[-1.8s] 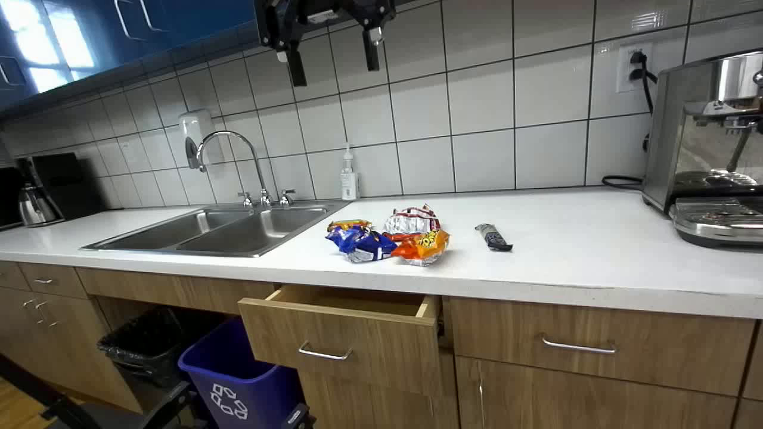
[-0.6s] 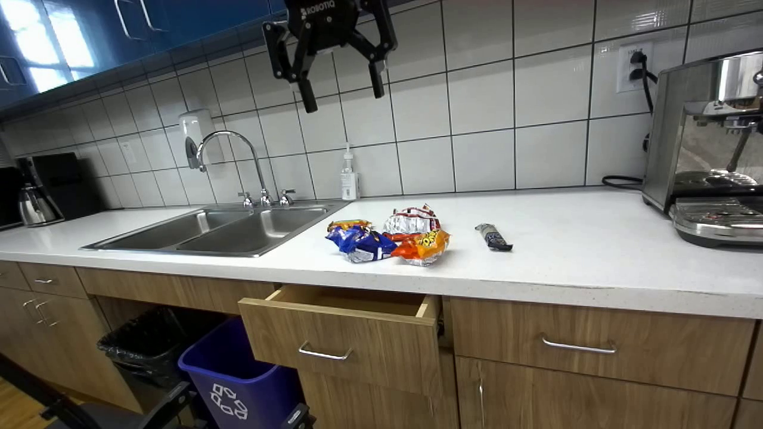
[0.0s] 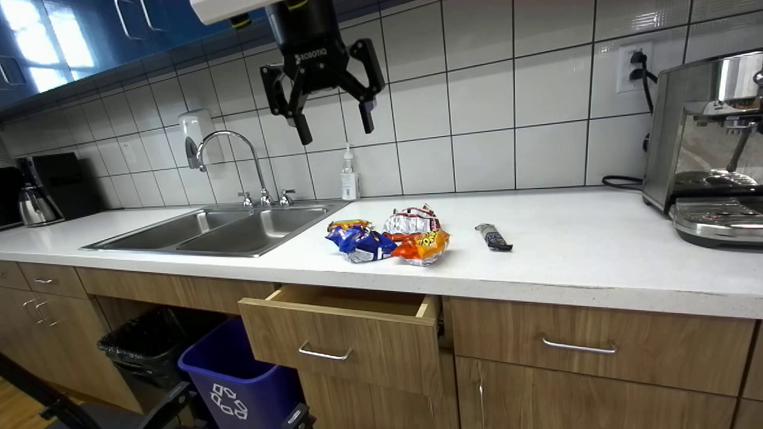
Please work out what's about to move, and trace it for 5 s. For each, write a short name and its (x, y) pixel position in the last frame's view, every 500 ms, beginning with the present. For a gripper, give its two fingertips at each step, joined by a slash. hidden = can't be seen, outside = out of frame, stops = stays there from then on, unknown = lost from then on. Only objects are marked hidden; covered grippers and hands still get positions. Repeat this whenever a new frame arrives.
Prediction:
gripper: (370, 131)/(311, 143) (365, 157)/(311, 168) (360, 187)/(310, 196) (360, 210)/(312, 218) (358, 234)/(312, 241) (357, 251)/(312, 258) (357, 263)/(313, 271) (353, 275)/(311, 280) (355, 287)/(315, 291) (359, 298)/(319, 301) (353, 305)/(315, 305)

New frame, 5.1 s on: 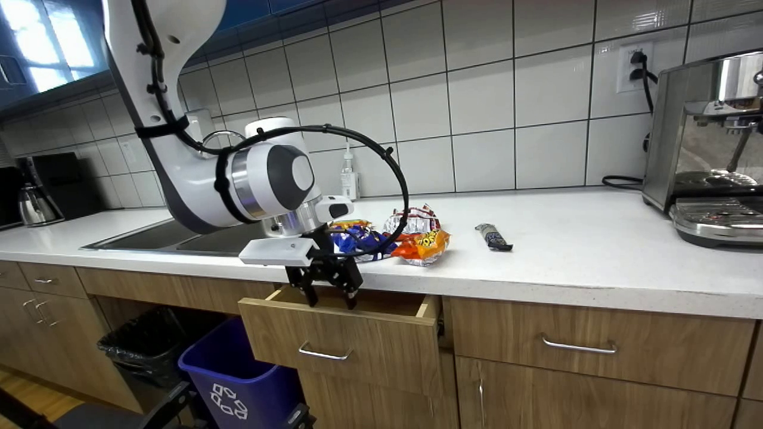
wooden drawer with metal handle: (342, 335) (342, 335) (342, 335) (342, 335) (342, 335) (342, 335) (341, 336) (340, 338) (337, 341) (331, 348) (326, 353)
gripper: (351, 306)/(314, 304) (351, 301)/(315, 298) (352, 301)/(316, 297) (352, 301)/(316, 298) (352, 300)/(316, 298) (347, 304)/(311, 301) (344, 310)/(307, 306) (342, 312)/(305, 309) (337, 319)/(299, 315) (328, 329)/(289, 325) (315, 345)/(274, 340)

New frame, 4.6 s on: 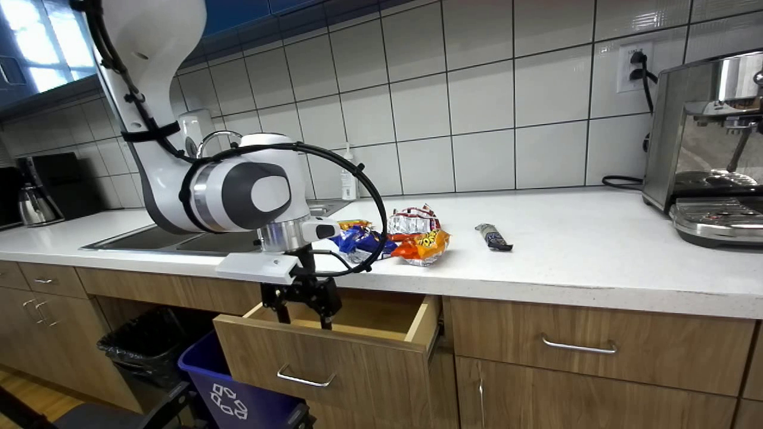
gripper: (326, 332)/(286, 328) (312, 349)/(270, 344) (309, 353)/(266, 348) (310, 343)/(268, 339) (311, 319)/(269, 317) (312, 290)/(272, 290) (314, 267)/(274, 267) (317, 250)/(278, 251) (330, 227)/(292, 229) (350, 216)/(314, 218) (367, 213)/(333, 215)

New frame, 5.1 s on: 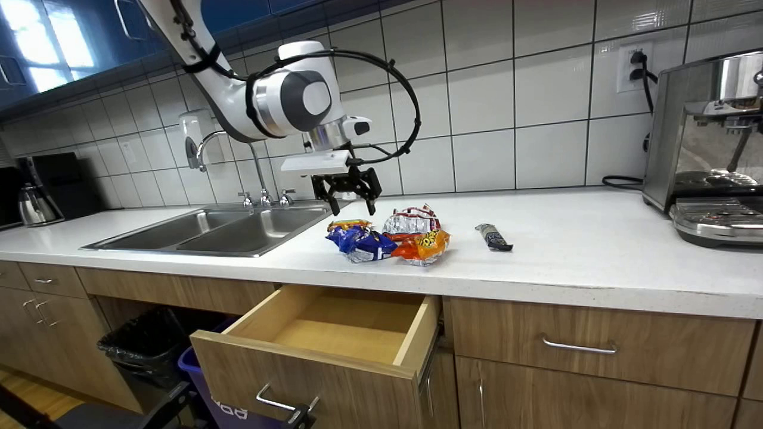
blue chip bag: (361, 244) (361, 244) (361, 244) (360, 245) (357, 246) (347, 252) (339, 259) (334, 282) (328, 321) (324, 347) (324, 347)
gripper: (372, 213)/(339, 215) (383, 220)/(350, 221) (383, 232)/(349, 232) (382, 234)/(348, 235) (376, 240)/(342, 241) (365, 245)/(330, 245) (354, 247)/(317, 248) (346, 249)/(308, 251) (342, 248)/(302, 250) (346, 239)/(306, 241) (361, 229)/(322, 231)

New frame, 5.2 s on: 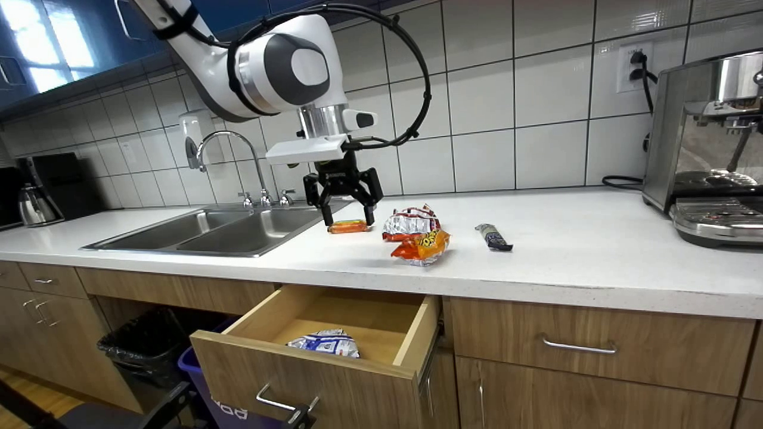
orange chip bag: (421, 248) (421, 248) (421, 248) (421, 248) (421, 248) (421, 248) (421, 248) (418, 247) (412, 247) (405, 248) (385, 254)
gripper: (370, 224)/(331, 225) (395, 206)/(356, 208) (417, 195)/(378, 197) (437, 200)/(399, 200) (458, 208)/(420, 206) (468, 223)/(431, 219) (466, 237)/(429, 233) (461, 244)/(424, 239) (450, 250)/(414, 244) (434, 257)/(399, 250) (413, 263)/(378, 255)

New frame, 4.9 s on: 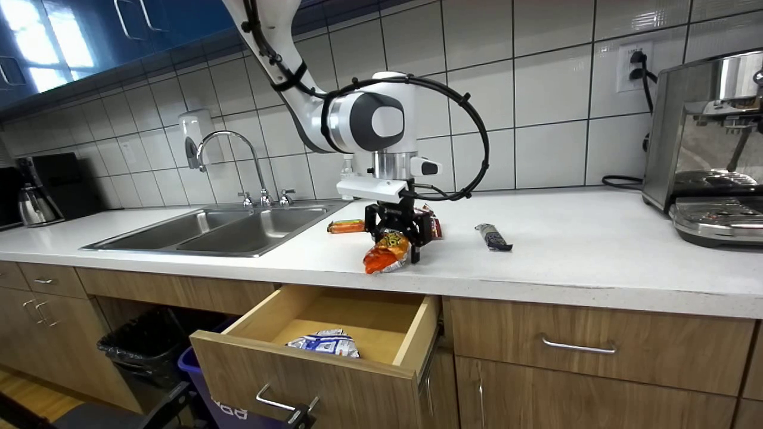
orange chip bag: (387, 253) (366, 263) (353, 300) (344, 324) stops
gripper: (416, 262)/(381, 254) (394, 269)/(358, 262) (379, 277)/(341, 271) (369, 277)/(329, 273) (369, 265)/(329, 263) (374, 249)/(335, 249) (384, 227)/(346, 229) (393, 212)/(357, 216) (403, 203)/(369, 208) (413, 198)/(381, 203) (424, 202)/(393, 206)

